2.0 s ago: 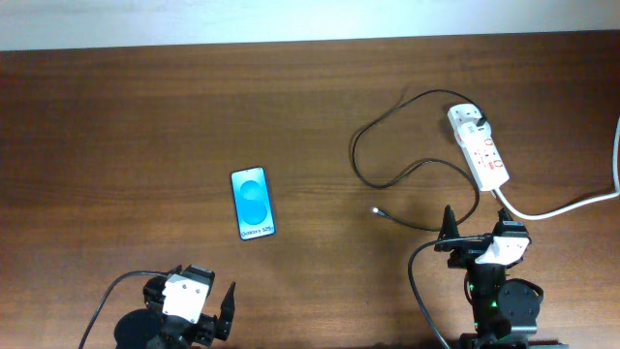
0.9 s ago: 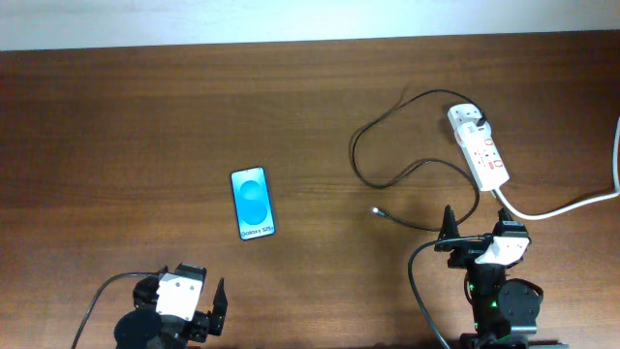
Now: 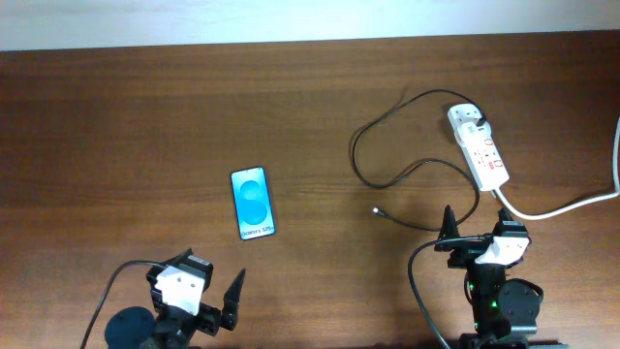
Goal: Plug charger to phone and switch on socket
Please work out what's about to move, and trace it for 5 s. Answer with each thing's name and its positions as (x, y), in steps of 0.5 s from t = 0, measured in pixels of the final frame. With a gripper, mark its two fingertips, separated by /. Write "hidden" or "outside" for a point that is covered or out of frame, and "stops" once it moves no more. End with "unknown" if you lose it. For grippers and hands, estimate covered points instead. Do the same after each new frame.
robot's left gripper: (192, 252)/(242, 271) (186, 233)/(240, 255) (186, 234)/(240, 255) (189, 220)/(241, 236) (181, 191)/(235, 201) (203, 196)/(251, 199) (204, 187)/(251, 191) (227, 190)/(271, 193) (234, 213)/(276, 206) (237, 212)/(267, 208) (231, 206)/(264, 199)

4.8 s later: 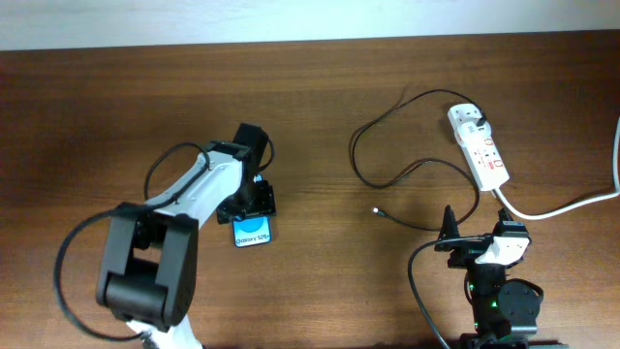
blue-screen smartphone: (249, 209) (253, 205) (256, 209) (258, 215) (265, 205) (281, 189) (295, 187) (320, 188) (309, 194) stops
robot's left gripper: (236, 219)/(267, 214) (239, 210)/(271, 199) (247, 232)/(278, 214) (248, 232)/(278, 214) (256, 228)/(283, 207) (273, 200)/(286, 167) (293, 197)/(307, 164) (289, 188)/(319, 152) (239, 182)/(287, 169) (249, 188)/(295, 177) (247, 218)/(270, 195)
robot's right gripper: (450, 209)/(501, 211) (450, 209)/(501, 211) (450, 209)/(501, 211) (403, 233)/(434, 214) (367, 211)/(387, 220) (296, 197)/(316, 191) (304, 182)/(305, 182) (317, 183)/(317, 183) (327, 196)/(327, 197) stops

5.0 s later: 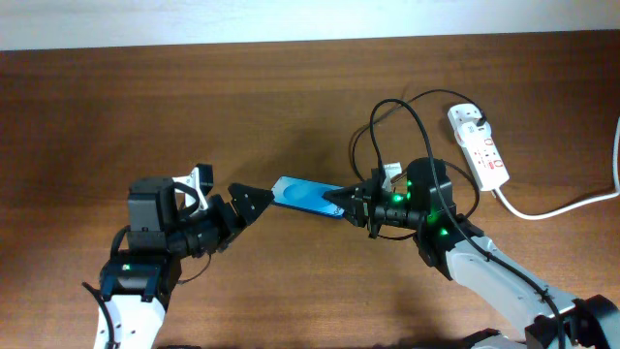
blue-screen smartphone: (310, 197) (285, 184) (277, 189) (269, 203) (262, 222) (260, 230) (262, 228) (270, 221) (272, 205) (269, 182) (270, 172)
black charging cable: (418, 161) (418, 161) (418, 161) (418, 161) (418, 161) (418, 161) (418, 161) (411, 172) (401, 180) (387, 184) (381, 185)
robot's left gripper: (247, 218)/(270, 195) (255, 214)/(268, 186) (268, 188)/(268, 185) (263, 198)/(263, 196) (255, 208)/(256, 207) (259, 224)/(260, 223) (260, 222)/(260, 222) (274, 211)/(274, 210) (274, 208)/(274, 207) (263, 165)/(263, 165) (270, 166)/(271, 165)
robot's right gripper: (326, 198)/(326, 198) (301, 187)/(301, 187) (289, 195)/(289, 195) (285, 193)/(289, 215) (304, 208)/(325, 239) (317, 230)/(350, 241) (364, 197)/(404, 196) (382, 224)/(391, 221) (353, 223)/(353, 223) (325, 224)/(325, 224) (320, 227)/(320, 228)

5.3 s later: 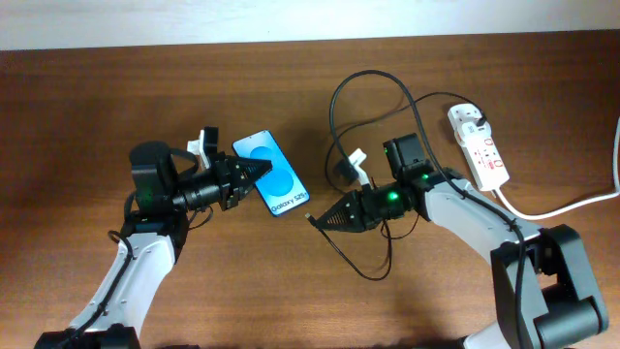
robot's right gripper: (317, 225)/(317, 225) (310, 221)/(309, 221) (303, 220)/(303, 220) stops

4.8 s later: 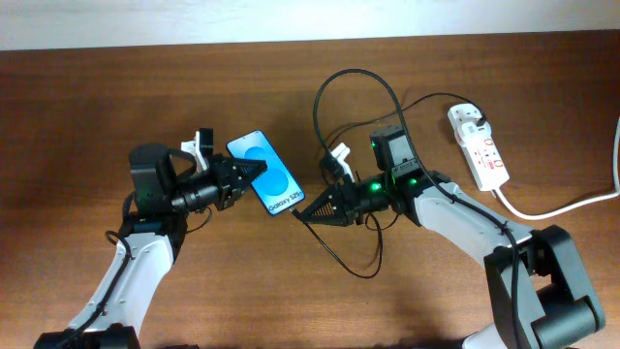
blue-screen smartphone: (265, 173) (264, 172) (262, 170) (259, 166) (247, 160) (232, 153) (234, 161) (217, 159) (223, 186) (250, 170) (250, 165)
black charging cable: (374, 182) (373, 181) (372, 180) (369, 178) (368, 177) (367, 177) (387, 182) (391, 183) (393, 188) (380, 186) (375, 185)
robot's left gripper: (266, 166)/(266, 166) (266, 166)/(266, 166) (263, 165)/(264, 164) (255, 159)/(255, 158) (258, 157)/(258, 157) (250, 144)/(250, 144) (231, 155)/(231, 155) (233, 153)/(233, 152) (223, 179)/(223, 178) (251, 163)/(251, 162) (251, 156)/(251, 156)
robot's right gripper: (302, 218)/(302, 218) (300, 219)/(300, 219) (299, 214)/(299, 214) (292, 205)/(292, 205) (284, 200)/(284, 201) (283, 202)/(283, 203) (336, 216)/(342, 217) (331, 234)/(342, 232) (335, 240)/(335, 240) (310, 229)/(310, 229) (292, 225)/(293, 225)

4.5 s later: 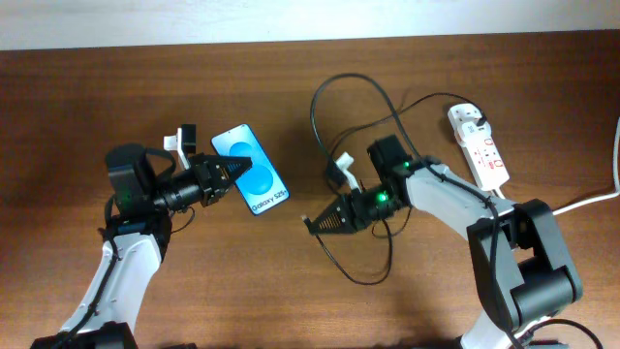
blue-screen smartphone: (250, 170) (250, 165) (251, 160) stops
black charging cable: (380, 186) (375, 185) (369, 183) stops
robot's left gripper: (251, 163)/(251, 162) (251, 156)/(251, 156) (251, 152)/(251, 152) stops
robot's right gripper: (310, 229)/(310, 229) (292, 225)/(293, 225) (285, 229)/(285, 229) (288, 216)/(288, 216) (285, 210)/(285, 210) (280, 214)/(281, 214) (281, 215)/(281, 215) (283, 213)/(283, 213) (283, 213)/(283, 213) (288, 207)/(288, 207) (288, 207)/(288, 207)

